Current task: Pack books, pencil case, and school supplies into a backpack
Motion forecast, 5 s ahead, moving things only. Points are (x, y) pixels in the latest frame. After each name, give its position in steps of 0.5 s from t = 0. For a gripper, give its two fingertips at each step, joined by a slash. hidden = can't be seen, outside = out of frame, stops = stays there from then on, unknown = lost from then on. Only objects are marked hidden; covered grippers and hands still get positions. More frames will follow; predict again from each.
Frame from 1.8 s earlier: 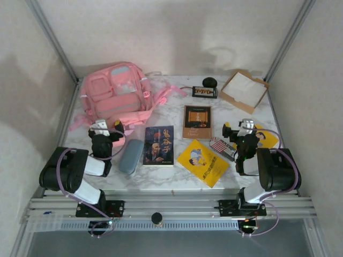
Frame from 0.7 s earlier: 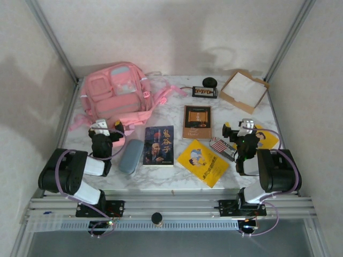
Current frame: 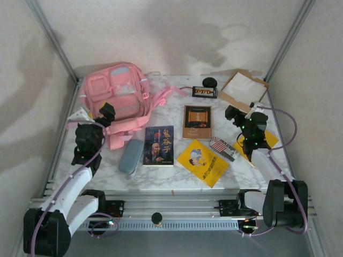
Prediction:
pink backpack: (115, 98) (115, 98) (115, 98) (115, 98) (115, 97) (117, 98) (124, 108) (126, 114) (127, 117) stops
robot's left gripper: (93, 108)/(110, 102) (118, 109)/(134, 102) (144, 113)/(161, 115) (146, 112)/(156, 115) (152, 112)/(152, 113) (145, 102)/(145, 102) (148, 130)/(148, 130) (144, 130)/(153, 135) (146, 109)/(157, 110) (157, 106)/(169, 105) (151, 104)/(162, 103)
robot's right gripper: (232, 106)/(248, 113) (204, 113)/(218, 118) (191, 114)/(206, 118) (192, 114)/(207, 119) (192, 114)/(207, 119) (192, 113)/(207, 118) (182, 113)/(196, 119) (163, 112)/(173, 118) (160, 117)/(169, 118) (163, 125)/(169, 122) (161, 126)/(165, 123)

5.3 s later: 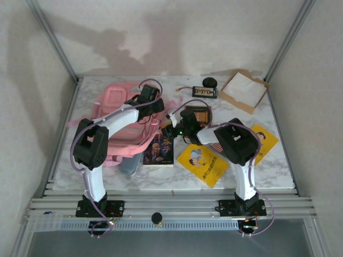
pink backpack: (128, 118) (128, 118) (128, 118) (129, 117) (131, 116) (132, 114) (133, 113) (133, 113) (133, 112) (133, 110) (134, 106)
robot's left gripper: (154, 106)/(165, 104) (156, 105)/(167, 104) (159, 107)/(168, 108) (163, 108)/(167, 109) (166, 109)/(167, 109) (168, 105)/(169, 105) (162, 104)/(168, 104) (162, 123)/(168, 122) (165, 143)/(170, 143) (155, 140)/(160, 140) (152, 129)/(158, 129)
robot's right gripper: (161, 129)/(164, 126) (160, 125)/(161, 125) (162, 125)/(162, 125) (163, 124)/(163, 124) (163, 124)/(163, 124) (158, 129)/(158, 129) (166, 116)/(170, 114) (166, 107)/(173, 110) (165, 105)/(169, 107) (166, 104)/(166, 104) (167, 101)/(167, 101)

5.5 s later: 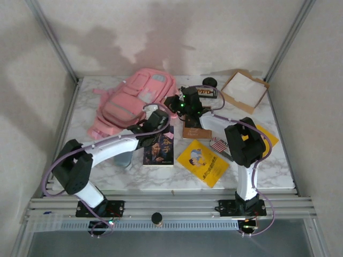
pink backpack: (135, 102) (136, 102) (136, 102) (136, 102) (136, 102) (137, 101) (139, 100) (140, 99) (142, 98) stops
robot's left gripper: (161, 122)/(169, 121) (159, 120)/(167, 118) (164, 123)/(172, 122) (162, 121)/(170, 119) (160, 120)/(165, 118) (163, 119)/(164, 119) (162, 121)/(163, 121) (152, 128)/(152, 128) (146, 130)/(146, 130) (149, 125)/(149, 125) (154, 119)/(154, 119)
robot's right gripper: (164, 101)/(164, 101) (165, 101)/(165, 101) (166, 101)/(166, 101) (166, 101)/(166, 101) (166, 101)/(166, 101) (166, 101)/(166, 101) (166, 98)/(166, 98) (172, 96)/(172, 97) (173, 94)/(173, 94) (171, 95)/(177, 101) (160, 113)/(168, 121)

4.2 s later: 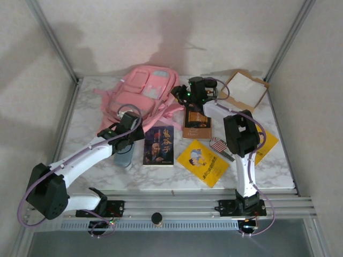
robot's left gripper: (142, 130)/(142, 130) (152, 121)/(152, 121) (150, 121)/(156, 121) (149, 118)/(157, 120) (151, 120)/(158, 123) (152, 123)/(158, 126) (153, 125)/(155, 126) (149, 120)/(150, 120) (130, 105)/(130, 105) (135, 113)/(135, 113) (136, 114)/(136, 114)
robot's right gripper: (172, 91)/(174, 94) (167, 99)/(174, 106) (161, 116)/(168, 123) (162, 118)/(167, 123) (162, 118)/(165, 120) (164, 119)/(164, 120) (163, 119)/(164, 120) (163, 118)/(163, 119) (157, 108)/(157, 108) (160, 106)/(160, 106) (161, 106)/(161, 107)

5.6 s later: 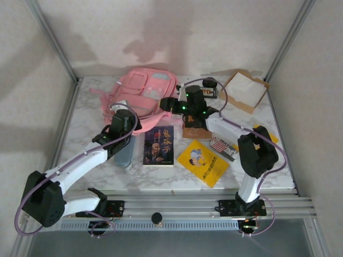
pink backpack: (141, 99) (141, 100) (141, 100) (141, 100) (143, 100) (145, 101) (146, 102) (148, 104) stops
robot's left gripper: (138, 114)/(139, 114) (142, 114)/(143, 114) (144, 114)/(144, 114) (144, 114)/(144, 114) (140, 111)/(140, 111) (137, 112)/(137, 111) (139, 113)/(139, 113) (127, 115)/(137, 113) (139, 114)/(150, 117) (138, 117)/(151, 120) (118, 118)/(132, 111)
robot's right gripper: (160, 103)/(167, 104) (150, 123)/(153, 114) (147, 124)/(146, 117) (146, 121)/(146, 120) (146, 118)/(146, 118) (147, 117)/(147, 117) (148, 120)/(148, 120) (151, 123)/(151, 123) (154, 123)/(154, 123) (156, 126)/(156, 114) (152, 113)/(164, 107)

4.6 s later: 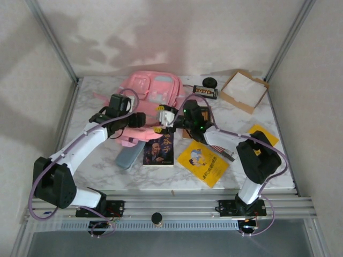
pink backpack: (148, 104) (148, 105) (148, 104) (150, 104) (149, 100) (149, 95) (149, 92) stops
robot's left gripper: (132, 116)/(146, 118) (118, 120)/(130, 112) (126, 128)/(133, 122) (132, 127)/(136, 124) (133, 127)/(137, 124) (135, 111)/(146, 108) (145, 103)/(156, 104) (148, 103)/(156, 98) (152, 106)/(157, 103) (155, 106)/(159, 103) (155, 105)/(161, 102)
robot's right gripper: (154, 125)/(156, 110) (157, 111)/(169, 113) (160, 124)/(169, 138) (161, 123)/(165, 133) (162, 118)/(163, 120) (160, 104)/(161, 104) (159, 100)/(160, 100) stops

